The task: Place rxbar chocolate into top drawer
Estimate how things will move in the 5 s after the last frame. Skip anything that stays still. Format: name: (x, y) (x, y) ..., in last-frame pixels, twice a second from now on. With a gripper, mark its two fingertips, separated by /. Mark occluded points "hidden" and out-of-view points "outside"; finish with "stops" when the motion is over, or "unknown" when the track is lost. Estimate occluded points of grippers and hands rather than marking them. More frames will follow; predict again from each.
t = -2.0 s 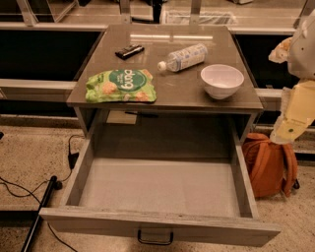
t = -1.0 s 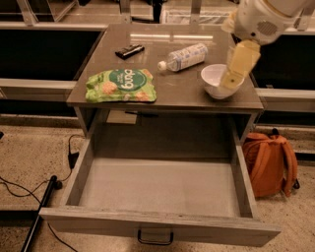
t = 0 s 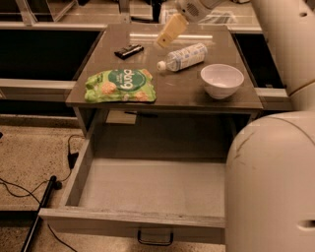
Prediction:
robot gripper: (158, 45)/(165, 13) (140, 50)/(149, 24) (121, 55)/(132, 36) (121, 56)/(132, 38) (124, 60)/(134, 45) (124, 57)/(133, 46) (121, 56)/(130, 46) (118, 58)/(128, 48) (116, 59)/(126, 48) (115, 58)/(125, 49) (114, 58)/(124, 48)

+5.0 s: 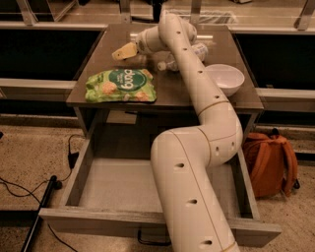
black rxbar chocolate bar: (129, 51) (129, 51) (129, 51) (128, 51) (125, 52) (114, 44) (110, 42) stops
robot gripper: (114, 58)/(124, 48) (114, 59)/(124, 50) (115, 61)/(124, 51) (116, 61)/(123, 52) (119, 58)/(121, 53) (121, 54)/(121, 50) (125, 43)/(124, 40) (126, 39)/(125, 35) (124, 40)/(122, 36) (109, 41)/(109, 37) (94, 41)/(95, 37)

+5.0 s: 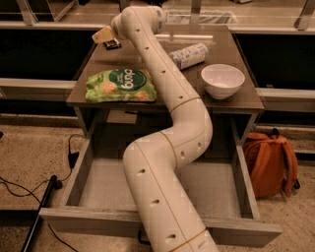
robot gripper: (94, 41)/(95, 37) (95, 40)/(96, 36) (94, 41)/(95, 37) (96, 42)/(97, 38) (100, 45)/(101, 41) (101, 49)/(103, 45) (101, 51)/(103, 46) (101, 49)/(103, 44) (101, 47)/(104, 40) (102, 47)/(105, 40) (103, 50)/(106, 42)

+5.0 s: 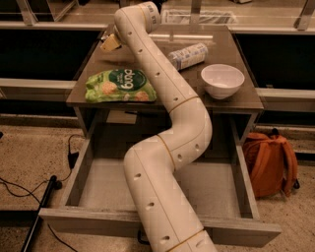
robot gripper: (103, 50)/(106, 42) (104, 52)/(107, 44) (104, 52)/(107, 44) (105, 53)/(108, 44) (107, 52)/(109, 44) (110, 52)/(112, 43) (112, 53)/(114, 45) (112, 54)/(114, 45) (112, 55)/(114, 46) (113, 57)/(115, 48) (115, 57)/(117, 48)

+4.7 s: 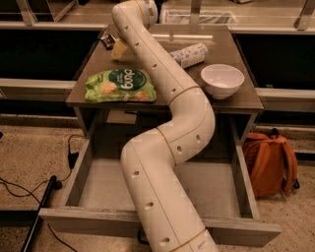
robot gripper: (114, 58)/(116, 49) (115, 57)/(117, 48) (115, 56)/(117, 47) (114, 54)/(116, 45) (113, 52)/(115, 43) (111, 51)/(113, 42) (109, 49)/(112, 41) (107, 48)/(110, 39) (103, 46)/(107, 37) (101, 45)/(104, 37) (98, 49)/(102, 42)

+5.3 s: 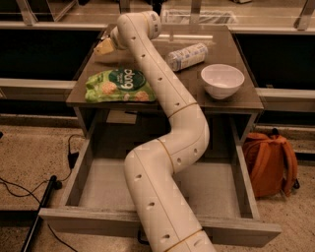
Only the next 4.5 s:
robot gripper: (96, 53)/(100, 45) (93, 55)/(97, 48) (94, 54)/(95, 49) (94, 46)/(94, 42) (93, 39)/(93, 35) (93, 37)/(92, 33) (96, 41)/(94, 37) (98, 40)/(97, 36) (101, 39)/(99, 35) (106, 37)/(104, 33)

